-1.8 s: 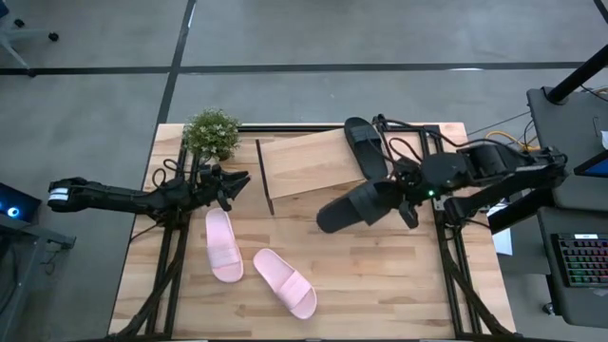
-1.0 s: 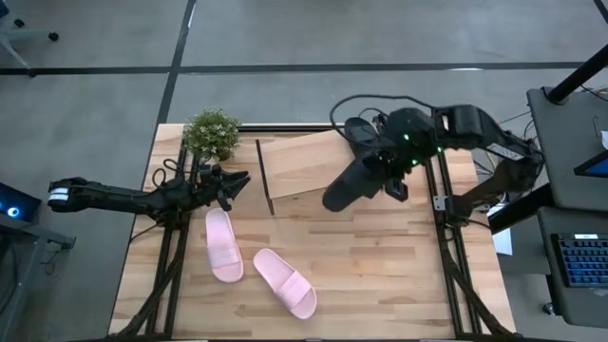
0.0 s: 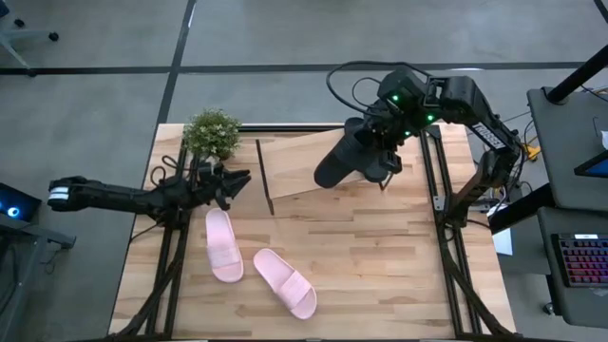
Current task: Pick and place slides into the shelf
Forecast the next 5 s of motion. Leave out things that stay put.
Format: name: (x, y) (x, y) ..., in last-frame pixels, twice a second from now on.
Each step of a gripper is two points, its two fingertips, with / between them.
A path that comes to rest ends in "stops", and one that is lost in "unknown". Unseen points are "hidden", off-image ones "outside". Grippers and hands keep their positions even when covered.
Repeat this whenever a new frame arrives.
black slide sandal: (346, 156) (346, 157) (345, 162) (345, 165) stops
robot's left gripper: (250, 172)/(251, 177) (267, 166)/(267, 178) (294, 175)/(293, 193) (313, 177)/(314, 194) (321, 175)/(323, 192) (324, 175)/(326, 192) (325, 178)/(326, 189) (325, 179)/(325, 182) stops

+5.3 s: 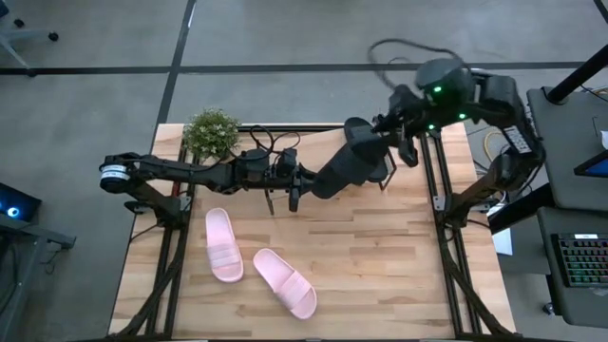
black slide sandal: (350, 165) (350, 165) (347, 148) (341, 136) (335, 124) (334, 122) (333, 120) stops
robot's left gripper: (325, 179)/(325, 182) (325, 177)/(325, 179) (325, 167)/(326, 168) (323, 158)/(322, 157) (322, 153)/(321, 153) (322, 150)/(321, 150) stops
robot's right gripper: (371, 143)/(371, 133) (398, 121)/(398, 111) (397, 127)/(398, 118) (407, 136)/(407, 127) (400, 139)/(400, 130) (405, 152)/(406, 144) (377, 159)/(379, 153) (374, 140)/(376, 137) (357, 147)/(364, 134) (343, 137)/(351, 121) (333, 134)/(337, 119)

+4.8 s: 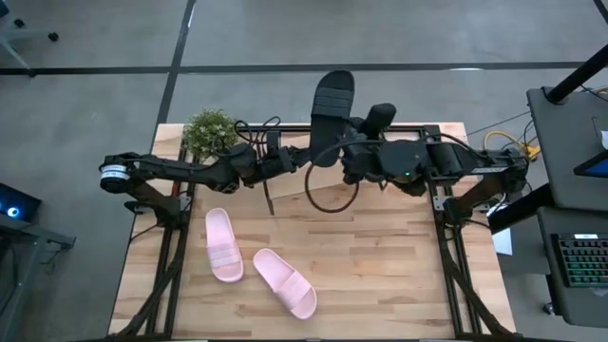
black slide sandal: (332, 118) (332, 118) (333, 119) (333, 120) (333, 119) (333, 119) (333, 118) (335, 116) (345, 110) (347, 116) (342, 131)
robot's left gripper: (321, 146)/(321, 146) (321, 147)/(321, 146) (321, 148)/(321, 148) (322, 148)/(321, 148) (322, 148)/(321, 148) (321, 148)/(321, 147) (322, 148)/(321, 147) (321, 148)/(320, 147) (321, 148)/(321, 148) (313, 146)/(312, 150) (284, 150)/(284, 157)
robot's right gripper: (336, 134)/(342, 119) (336, 126)/(339, 112) (336, 116)/(340, 102) (332, 112)/(337, 98) (333, 106)/(335, 101) (334, 104)/(334, 103) (335, 103)/(335, 103) (337, 100)/(337, 100) (345, 96)/(345, 96) (353, 94)/(353, 94) (345, 110)/(345, 110)

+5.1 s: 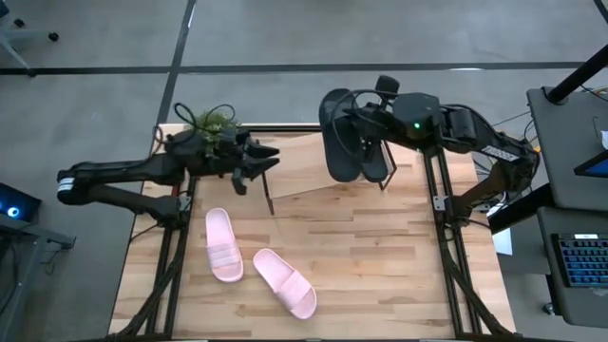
black slide sandal: (340, 134) (338, 141) (337, 147) (334, 152) (334, 154) stops
robot's left gripper: (278, 150)/(278, 158) (264, 158)/(264, 165) (265, 163)/(266, 169) (255, 157)/(255, 165) (254, 157)/(255, 164) (259, 158)/(261, 165) stops
robot's right gripper: (343, 112)/(343, 112) (337, 120)/(337, 120) (331, 132)/(331, 132) (328, 135)/(328, 135) (326, 139)/(326, 139) (327, 141)/(327, 141) (330, 142)/(330, 142) (332, 142)/(332, 142) (335, 144)/(334, 144) (336, 146)/(336, 142) (342, 149)/(342, 141)

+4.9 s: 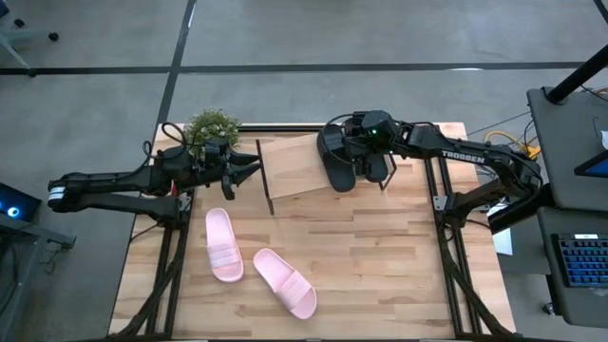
robot's left gripper: (259, 157)/(261, 163) (259, 157)/(261, 163) (259, 157)/(261, 163) (255, 156)/(256, 162) (229, 153)/(228, 158) (192, 164)/(192, 164) (186, 168)/(186, 168) (190, 170)/(190, 170) (193, 171)/(193, 171) (199, 171)/(199, 171) (234, 186)/(234, 186)
robot's right gripper: (341, 148)/(341, 140) (345, 144)/(345, 136) (341, 146)/(343, 140) (324, 155)/(324, 154) (330, 175)/(330, 175) (342, 171)/(342, 171) (343, 182)/(343, 182) (345, 174)/(345, 174) (358, 137)/(358, 137) (379, 165)/(379, 165) (383, 165)/(383, 165)

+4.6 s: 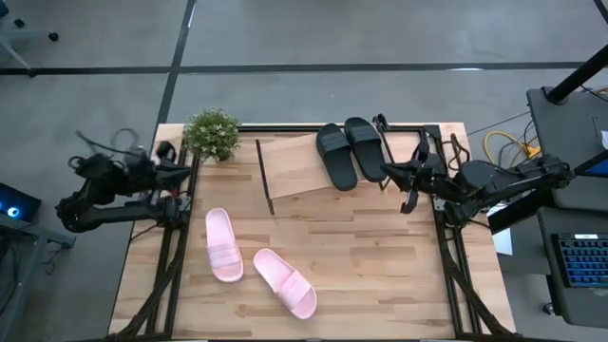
robot's left gripper: (206, 171)/(206, 171) (238, 189)/(238, 191) (245, 198)/(242, 203) (258, 213)/(255, 217) (263, 230)/(262, 232) (276, 232)/(275, 235) (271, 258)/(272, 261) (289, 260)/(287, 262) (294, 260)/(290, 264) (288, 260)/(289, 266) (282, 264)/(287, 272)

